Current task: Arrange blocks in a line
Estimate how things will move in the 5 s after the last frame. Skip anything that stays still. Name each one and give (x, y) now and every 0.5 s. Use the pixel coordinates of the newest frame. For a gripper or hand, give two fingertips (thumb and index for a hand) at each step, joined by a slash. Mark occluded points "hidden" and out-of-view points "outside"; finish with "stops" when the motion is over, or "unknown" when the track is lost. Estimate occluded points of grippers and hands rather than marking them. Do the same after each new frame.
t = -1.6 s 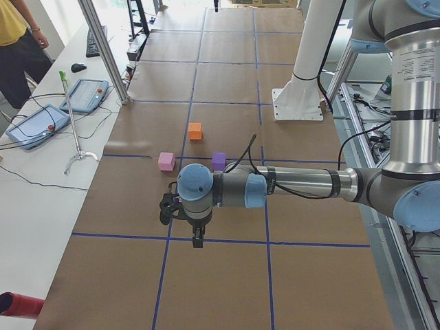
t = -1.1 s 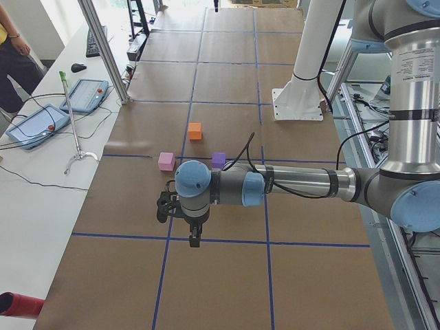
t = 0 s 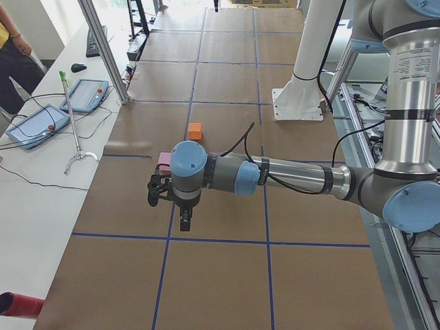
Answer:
left gripper: (185, 230)/(187, 217) (182, 185)/(184, 175) (183, 152)/(185, 144) (190, 138)/(192, 131) (196, 128)/(197, 122) (195, 130)/(196, 124) (194, 132)/(195, 125) (193, 134)/(194, 127) (194, 136)/(195, 129) stops
hand on the right: (22, 52)/(26, 55) (25, 50)/(29, 54) (27, 49)/(31, 53) (29, 49)/(33, 52) (31, 48)/(35, 52) (32, 48)/(36, 52) (33, 48)/(38, 52) (35, 48)/(39, 52) (40, 46)/(44, 50) (47, 42)/(50, 46) (52, 39)/(54, 43)

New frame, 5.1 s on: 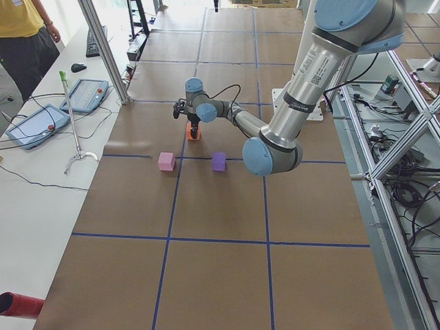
orange block: (193, 131) (190, 132) (186, 132) (183, 133) (186, 151) (189, 157) (190, 159) (191, 161) stops
left gripper: (194, 138)/(195, 131) (189, 137)/(191, 131) (185, 137)/(187, 131) (181, 138)/(183, 131) (182, 155)/(185, 149) (185, 162)/(187, 155) (186, 164)/(188, 157) stops

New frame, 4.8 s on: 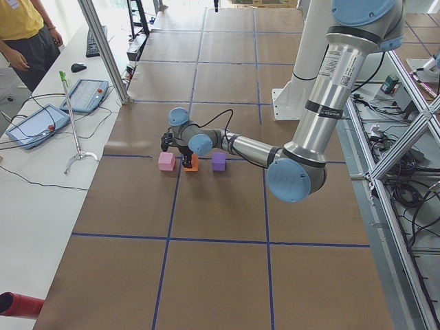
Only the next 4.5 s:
left gripper: (188, 168)/(190, 159) (185, 164)/(188, 156) (183, 161)/(186, 153) (175, 167)/(178, 158) (161, 180)/(166, 170) (155, 201)/(160, 190) (150, 225)/(156, 213) (152, 239)/(158, 226) (158, 245)/(163, 232) (165, 251)/(168, 237)
hand on the left: (26, 60)/(29, 67) (26, 60)/(29, 67) (26, 60)/(28, 67) (26, 60)/(29, 67) (27, 60)/(29, 67) (27, 60)/(30, 66) (27, 59)/(30, 66) (30, 60)/(34, 67) (35, 62)/(40, 68) (41, 64)/(46, 69)
hand on the right: (56, 41)/(58, 46) (55, 41)/(57, 46) (54, 41)/(57, 45) (58, 41)/(62, 45) (65, 42)/(71, 44) (66, 43)/(73, 43) (65, 43)/(72, 43) (63, 44)/(71, 43) stops

